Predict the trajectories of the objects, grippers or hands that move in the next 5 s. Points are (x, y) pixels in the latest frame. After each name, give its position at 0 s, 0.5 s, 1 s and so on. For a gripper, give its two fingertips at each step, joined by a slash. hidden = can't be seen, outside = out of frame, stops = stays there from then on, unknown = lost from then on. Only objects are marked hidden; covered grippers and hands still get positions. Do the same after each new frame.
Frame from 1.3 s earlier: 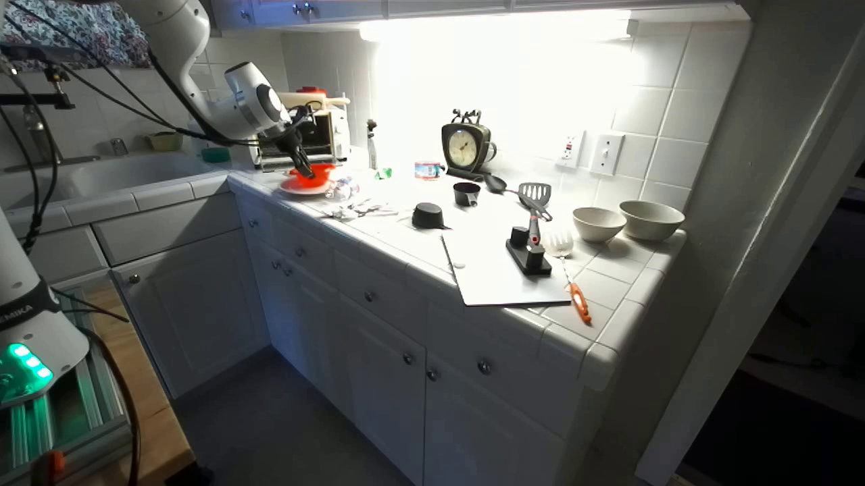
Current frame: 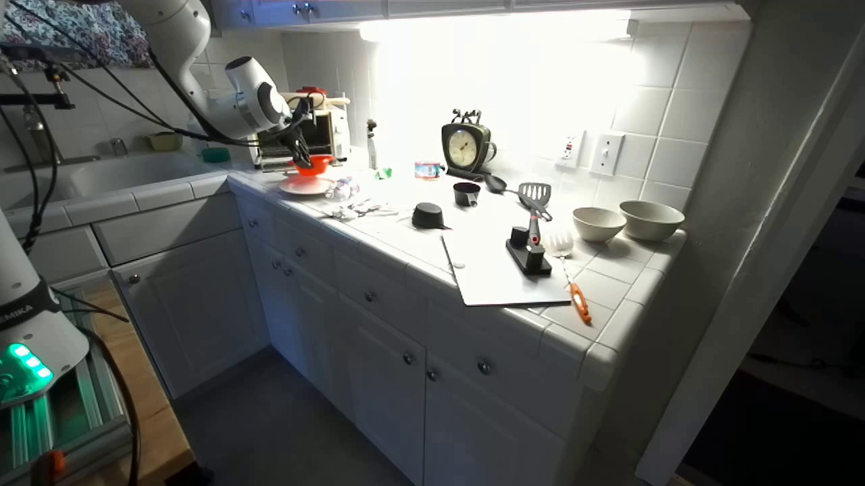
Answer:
orange-red plastic bowl: (311, 166) (301, 146) (299, 142) (297, 139) (296, 140) (289, 141) stops
gripper: (312, 167)/(312, 168) (303, 149)/(303, 150) (299, 139)/(299, 141) stops

